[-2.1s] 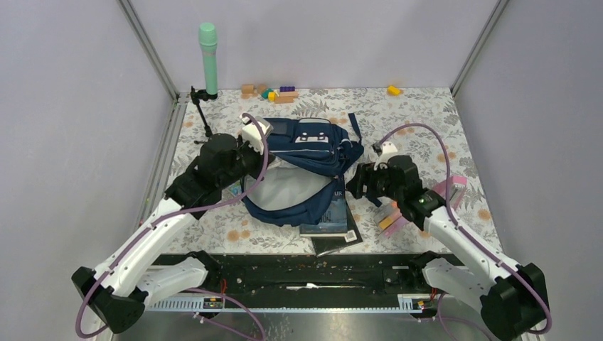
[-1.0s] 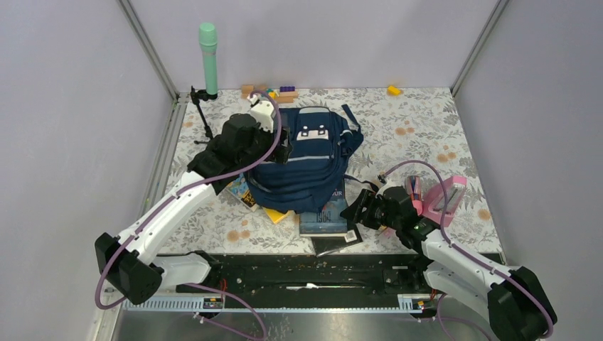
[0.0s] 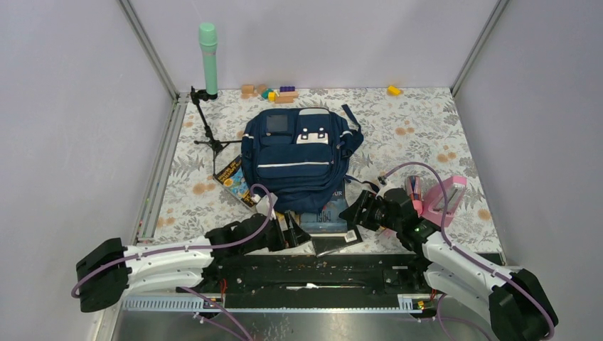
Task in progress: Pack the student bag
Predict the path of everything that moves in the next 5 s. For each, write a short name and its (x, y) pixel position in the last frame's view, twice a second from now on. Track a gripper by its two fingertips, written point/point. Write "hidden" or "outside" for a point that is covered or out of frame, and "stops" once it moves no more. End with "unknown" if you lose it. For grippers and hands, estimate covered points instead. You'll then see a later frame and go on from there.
blue Nineteen Eighty-Four book: (323, 203) (324, 202) (325, 201) (326, 200) (327, 199) (329, 198) (331, 198) (336, 200) (340, 199) (340, 203) (336, 214)
robot's left gripper: (292, 240)/(310, 236) (298, 236)/(311, 231) (309, 233)/(316, 230) (306, 230)/(312, 227) (309, 229)/(314, 228) (313, 227)/(315, 226) (312, 225)/(324, 222) (318, 224)/(331, 220) (327, 225)/(332, 222) (326, 223)/(328, 222) (319, 231)/(321, 230)
robot's right gripper: (340, 215)/(351, 219) (340, 216)/(351, 220) (340, 217)/(352, 221) (340, 217)/(352, 222) (339, 216)/(350, 221) (338, 216)/(346, 219) (342, 215)/(343, 215) (345, 214)/(346, 215) (347, 212)/(348, 213) (346, 210)/(362, 219) (365, 200)/(385, 207)

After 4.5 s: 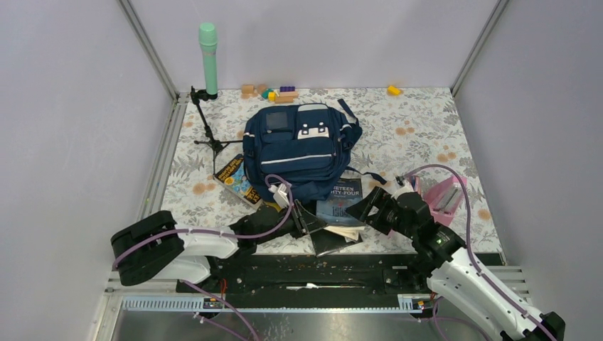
blue Nineteen Eighty-Four book: (340, 203) (336, 215) (333, 226) (329, 236) (325, 232) (323, 231) (330, 224) (347, 209) (367, 190) stops
robot's left gripper: (325, 223)/(328, 222) (319, 232)/(322, 231) (313, 242)/(316, 243) (300, 239)/(303, 241) (297, 230)/(299, 233) (299, 225)/(300, 229) (300, 217)/(301, 221) (287, 173)/(302, 200) (284, 174)/(298, 190) (277, 178)/(287, 189) (279, 185)/(285, 191)
robot's right gripper: (347, 210)/(363, 219) (367, 198)/(386, 205) (360, 201)/(379, 198) (336, 215)/(349, 203) (326, 221)/(332, 199) (322, 234)/(322, 211) (320, 230)/(320, 227) (343, 203)/(346, 200) (369, 181)/(373, 180) stops

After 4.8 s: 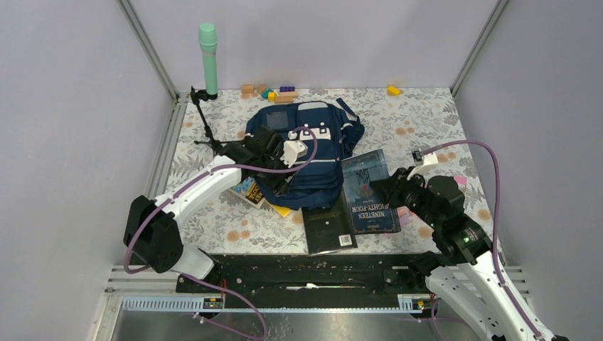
blue Nineteen Eighty-Four book: (368, 192) (369, 194) (371, 198) (371, 202) (349, 201) (316, 206) (313, 204) (310, 192) (308, 180) stops
robot's left gripper: (278, 183)/(286, 192) (280, 186)/(285, 190) (284, 187)/(284, 187) (293, 158)/(293, 158) stops
robot's right gripper: (371, 182)/(375, 182) (371, 184)/(374, 184) (371, 187)/(374, 186) (375, 191)/(378, 191) (352, 188)/(354, 189) (317, 197)/(319, 197) (320, 194)/(322, 195) (317, 175)/(319, 176) (316, 163)/(328, 168) (343, 173)/(357, 175) (336, 206)/(347, 210)

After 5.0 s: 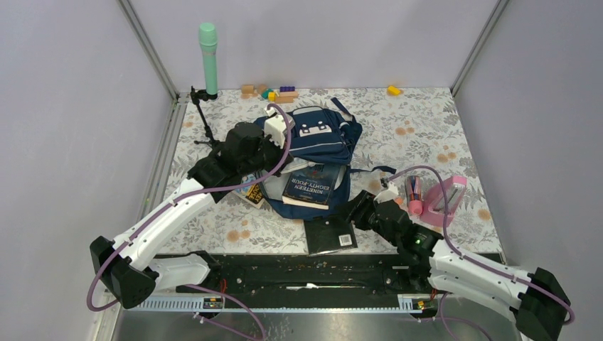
navy blue backpack: (307, 161) (307, 161) (307, 161) (306, 160) (302, 157) (299, 155) stops
blue Nineteen Eighty-Four book: (312, 180) (312, 179) (311, 176) (311, 169) (309, 161) (306, 158) (308, 159) (309, 159) hidden hidden hidden
robot's left gripper: (292, 157)/(293, 157) (292, 157)/(293, 157) (293, 157)/(293, 158) (292, 157)/(293, 158) (291, 157)/(292, 157) (291, 156)/(291, 157) (291, 157)/(291, 157) (291, 157)/(292, 157) (281, 161)/(301, 172) (283, 211)/(306, 214) (289, 236)/(308, 231)
robot's right gripper: (335, 207)/(345, 211) (318, 209)/(327, 213) (317, 202)/(324, 204) (325, 193)/(326, 193) (323, 178)/(324, 179) (319, 173)/(331, 172) (330, 170)/(349, 166) (340, 196)/(358, 193) (341, 224)/(356, 224) (340, 232)/(354, 234) (336, 232)/(348, 236)

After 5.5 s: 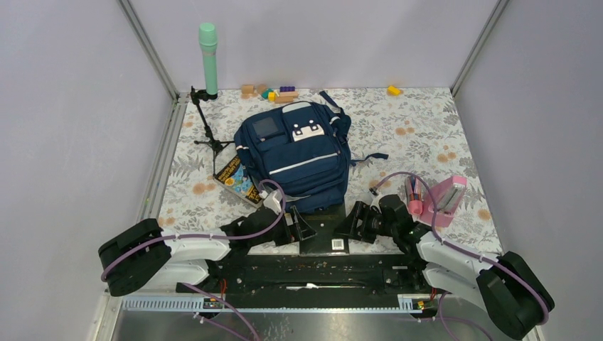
robot's left gripper: (300, 237)/(316, 232) (298, 237)/(313, 235) (297, 239)/(311, 237) (295, 238)/(309, 239) (293, 239)/(309, 241) (289, 235)/(310, 245) (298, 226)/(319, 242) (294, 238)/(314, 258) (297, 237)/(312, 262) (306, 235)/(319, 261) (314, 242)/(319, 254)
robot's right gripper: (334, 230)/(346, 236) (332, 230)/(343, 235) (332, 232)/(341, 237) (330, 230)/(338, 234) (333, 233)/(336, 233) (332, 230)/(334, 231) (325, 214)/(325, 214) (335, 226)/(346, 228) (338, 224)/(348, 226) stops

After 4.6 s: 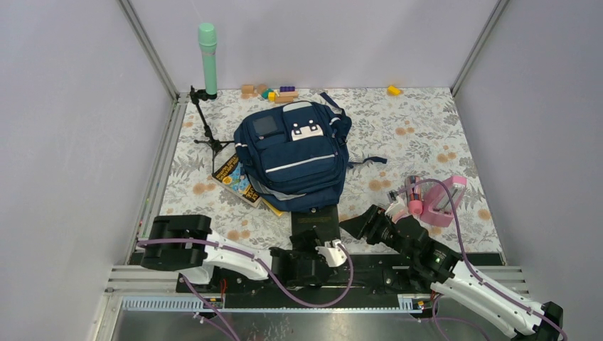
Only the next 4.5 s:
black book with white label: (316, 225) (315, 223) (314, 219) (313, 216) (313, 214) (320, 218) (320, 218) (334, 215) (348, 212) (367, 207)
robot's left gripper: (308, 234)/(320, 260) (314, 239)/(319, 251) (314, 233)/(319, 242) (314, 230)/(319, 238) (307, 218)/(324, 243) (277, 176)/(302, 192) (270, 173)/(292, 187) (281, 185)/(286, 188) (288, 163)/(289, 163) (288, 143)/(289, 143)
robot's right gripper: (340, 224)/(349, 226) (341, 224)/(351, 227) (335, 223)/(345, 227) (324, 220)/(332, 227) (325, 222)/(327, 224) (331, 222)/(333, 225) (332, 223)/(334, 225) (332, 223)/(334, 225) (348, 224)/(350, 225) (379, 217)/(383, 218)

